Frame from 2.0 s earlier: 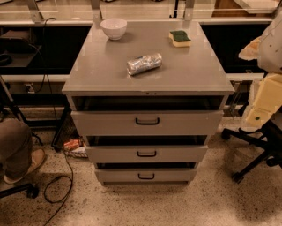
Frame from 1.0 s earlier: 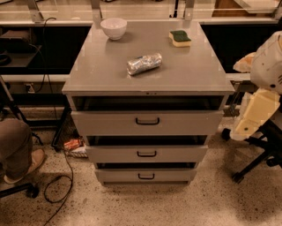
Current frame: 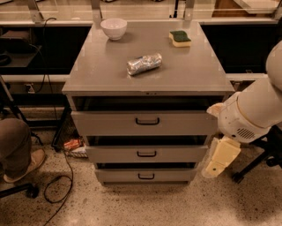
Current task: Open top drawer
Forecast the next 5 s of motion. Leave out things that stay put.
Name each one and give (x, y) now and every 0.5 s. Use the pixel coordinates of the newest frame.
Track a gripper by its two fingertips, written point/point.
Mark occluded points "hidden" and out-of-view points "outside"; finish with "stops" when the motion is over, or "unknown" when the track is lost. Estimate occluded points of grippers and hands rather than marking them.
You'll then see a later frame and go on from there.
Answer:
gray top drawer with black handle: (148, 115) (148, 115) (148, 115) (148, 115) (148, 115) (148, 115) (148, 115) (148, 115) (148, 117) (148, 117) (148, 121)
white robot gripper with yellow fingers: (208, 111)/(207, 175) (201, 111)/(199, 171) (192, 110)/(189, 162) (192, 110)/(189, 161) (192, 107)/(189, 157) (189, 103)/(186, 147) (183, 107)/(181, 140) (183, 108)/(180, 132) (183, 111)/(180, 128) (183, 111)/(180, 128) (183, 117)/(182, 134)

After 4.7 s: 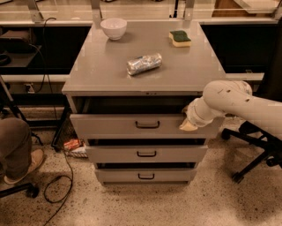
gray top drawer with black handle: (148, 117) (148, 122) (148, 128) (148, 135) (148, 139) (149, 141) stops
white robot gripper with yellow fingers: (183, 111)/(180, 128) (184, 120)/(182, 137) (186, 132)/(185, 149) (189, 142)/(187, 161) (191, 149)/(188, 168) (193, 152)/(189, 171) (192, 153)/(189, 171) (192, 151)/(188, 179) (194, 143)/(190, 190) (195, 141)/(191, 191) (193, 153)/(189, 178)

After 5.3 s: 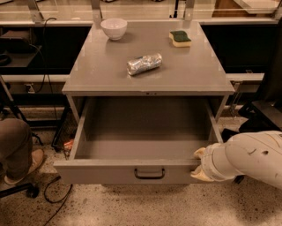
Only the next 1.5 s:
white robot gripper with yellow fingers: (194, 154)/(191, 174) (197, 160)/(194, 178) (198, 164)/(196, 179) (199, 163)/(197, 176)

